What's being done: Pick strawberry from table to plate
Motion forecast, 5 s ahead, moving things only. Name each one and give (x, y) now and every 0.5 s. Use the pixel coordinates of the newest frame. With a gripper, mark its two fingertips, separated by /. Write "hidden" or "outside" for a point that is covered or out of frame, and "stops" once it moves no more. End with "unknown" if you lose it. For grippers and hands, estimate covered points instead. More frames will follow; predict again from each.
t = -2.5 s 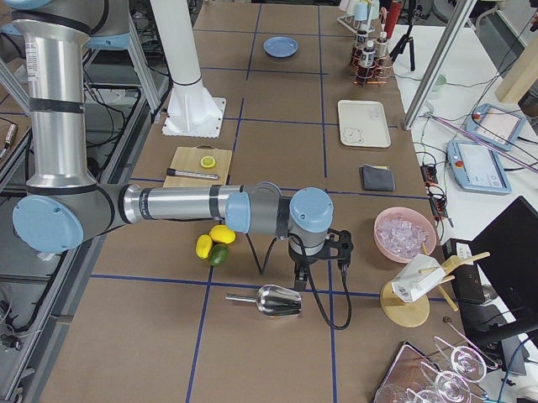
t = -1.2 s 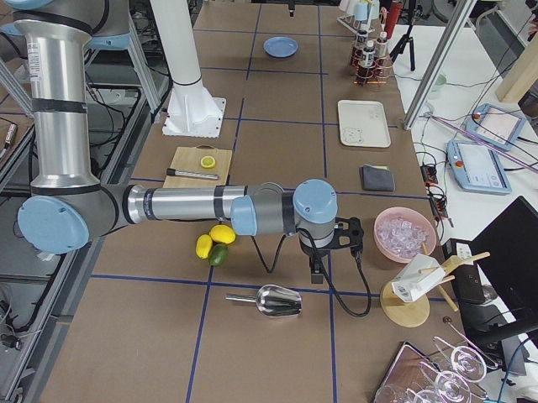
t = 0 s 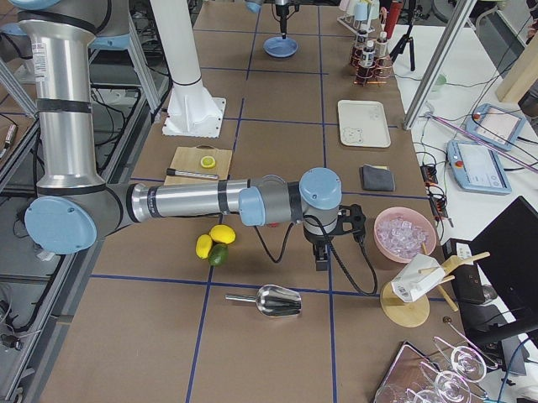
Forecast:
blue plate: (280, 47) (280, 47) (280, 47) (281, 48) (288, 44) (290, 57) (287, 82) (284, 107) (283, 115) stops
robot's left gripper: (281, 35)/(280, 41) (280, 39)/(279, 42) (279, 40)/(278, 43) (278, 42)/(278, 42) (279, 39)/(279, 39) (301, 38)/(301, 38) (293, 75)/(294, 75) (274, 104)/(275, 104) (272, 102)/(275, 105) (287, 77)/(292, 83) (301, 63)/(305, 68)
robot's right gripper: (317, 235)/(321, 265) (317, 234)/(320, 263) (318, 233)/(321, 262) (319, 231)/(322, 260) (320, 224)/(324, 253) (320, 221)/(324, 250) (321, 214)/(321, 242) (321, 197)/(320, 224) (317, 190)/(316, 215) (303, 191)/(302, 213) (282, 202)/(281, 223)

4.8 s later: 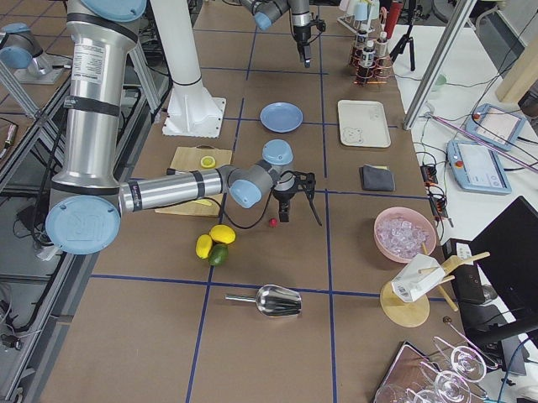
small red strawberry: (273, 222) (273, 222) (273, 222) (273, 222) (273, 219) (274, 214) (281, 188) (297, 132) (295, 120) (291, 115) (286, 116)
robot's left gripper: (299, 65)/(303, 71) (303, 61)/(306, 67) (304, 61)/(307, 67) (304, 61)/(308, 67) (304, 61)/(308, 67) (305, 60)/(309, 65) (315, 46)/(317, 53) (320, 26)/(318, 36) (318, 5)/(314, 15) outside/(313, 4) outside/(313, 1)
robot's right gripper: (288, 199)/(286, 220) (275, 209)/(273, 229) (275, 213)/(274, 227) (275, 217)/(275, 228) (274, 219)/(274, 229) (275, 214)/(275, 221) (285, 181)/(285, 188) (298, 134)/(298, 140) (295, 115)/(295, 120) (290, 112)/(290, 117) (286, 115)/(286, 119)

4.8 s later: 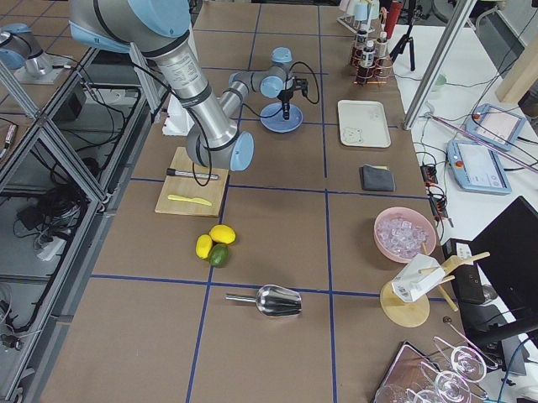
robot's left gripper: outside/(313, 1) outside/(313, 1) outside/(313, 1) outside/(310, 5) outside/(310, 5) outside/(309, 5) outside/(305, 5) outside stops
robot's right gripper: (286, 115)/(287, 119) (286, 112)/(286, 118) (292, 104)/(292, 118) (312, 126)/(315, 141) (320, 171)/(327, 191) (302, 229)/(309, 256) (297, 254)/(302, 284) stops

